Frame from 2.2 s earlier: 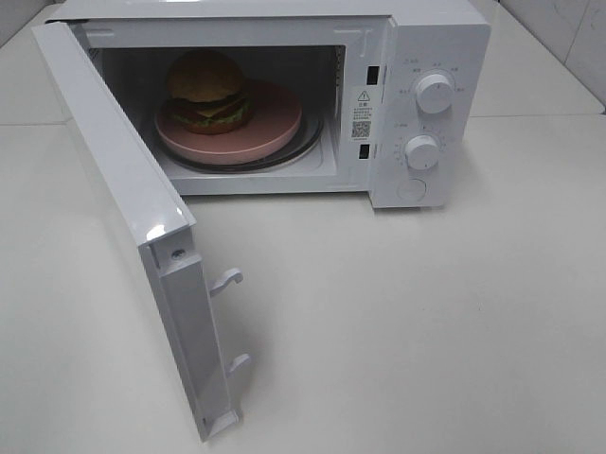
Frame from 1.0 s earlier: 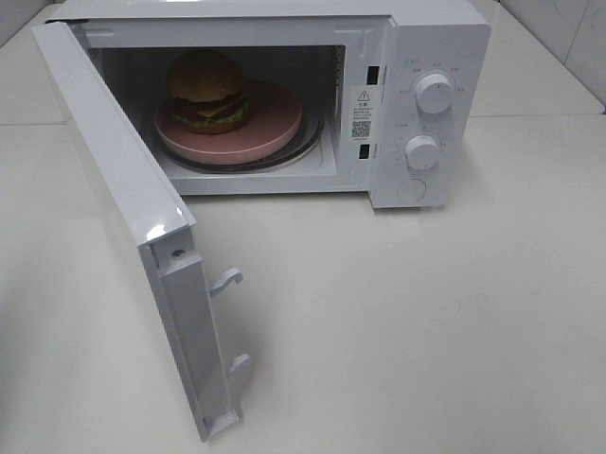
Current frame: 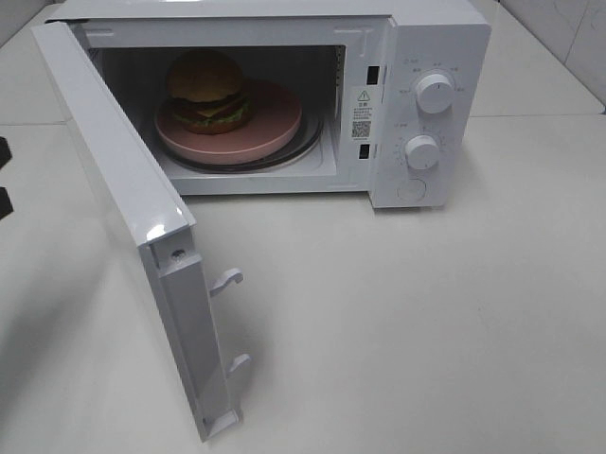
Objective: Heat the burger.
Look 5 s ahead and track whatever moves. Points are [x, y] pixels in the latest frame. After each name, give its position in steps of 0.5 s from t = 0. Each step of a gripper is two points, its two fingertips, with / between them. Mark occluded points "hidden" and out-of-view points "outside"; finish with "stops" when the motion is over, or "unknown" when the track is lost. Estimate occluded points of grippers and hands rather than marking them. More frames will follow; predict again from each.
white microwave door: [132, 214] [167, 199] [197, 164] [228, 129] [227, 125] [227, 124] stops
left gripper: [9, 154]/[6, 145] [100, 155]/[97, 146] [122, 140]/[118, 131] [144, 126]/[140, 116] [168, 119]/[164, 110] [177, 115]/[173, 107] [197, 114]/[193, 106] [256, 91]/[252, 83] [302, 71]/[297, 62] [316, 83]/[310, 75] [288, 116]/[280, 108]

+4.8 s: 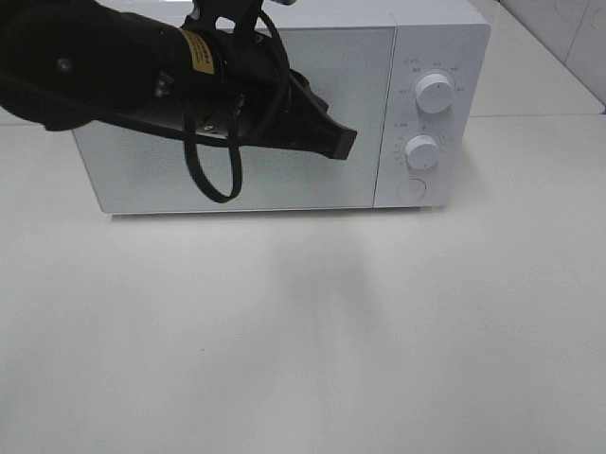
left gripper: [326, 108]/[318, 100] [265, 127]/[252, 118] [172, 107]/[150, 97] [44, 62]/[19, 53] outside outside outside outside outside outside outside

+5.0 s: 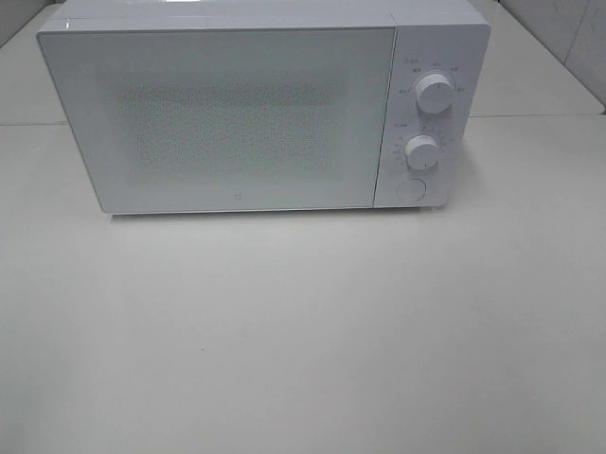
right gripper: outside outside outside outside [500, 92]/[581, 85] [433, 163]/[504, 162] [400, 158]/[465, 159] [391, 150]/[452, 151] [392, 150]/[450, 151] [388, 154]/[447, 154] [397, 152]/[441, 154]

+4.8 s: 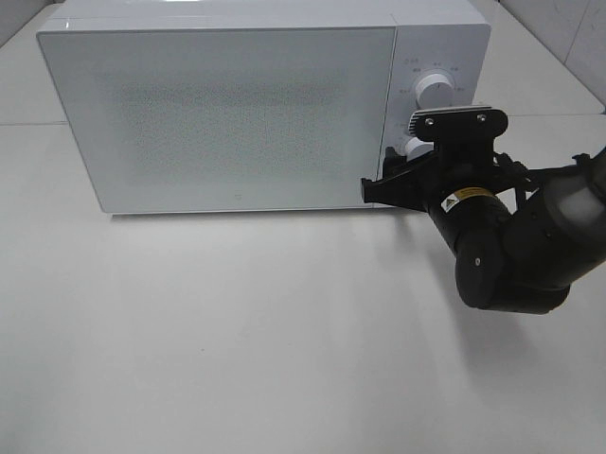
right gripper: [391, 153]/[444, 154] [405, 151]/[437, 153] [413, 145]/[429, 159] [420, 139]/[421, 165] [423, 136]/[418, 167] [419, 135]/[411, 177] [416, 134]/[405, 185] [422, 128]/[409, 183] [443, 134]/[429, 192] [444, 133]/[436, 172] [440, 131]/[438, 144]

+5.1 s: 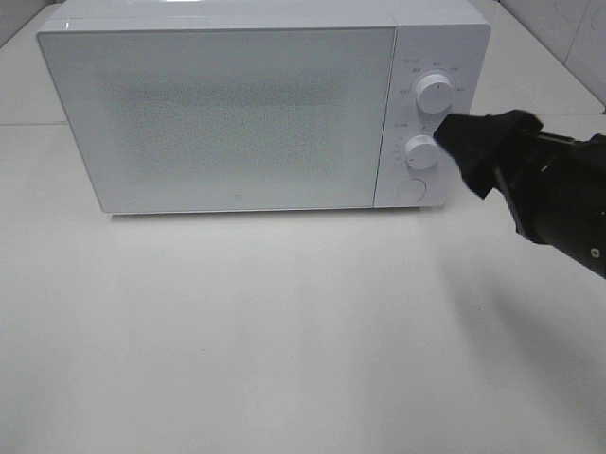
right gripper: [439, 131]/[438, 140] [368, 233]/[377, 226] outside outside outside outside outside outside outside outside outside

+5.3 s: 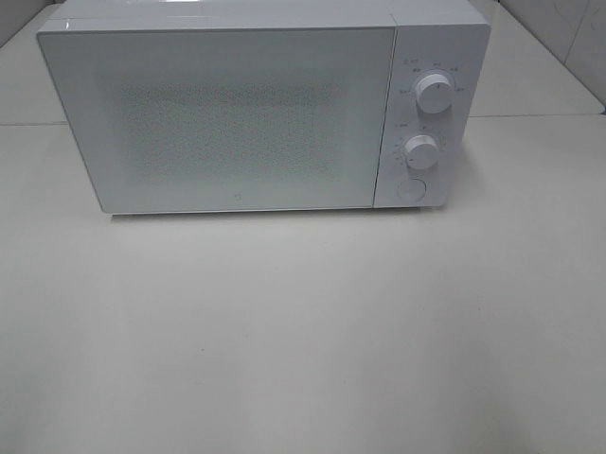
right gripper: outside outside [577, 129]/[570, 146] [528, 134]/[518, 153] [492, 160]/[484, 173] [456, 186]/[451, 194] [435, 195]/[431, 201] [417, 200]/[414, 206] [409, 201]/[406, 206] [402, 200]/[400, 205] [412, 192]/[409, 198]

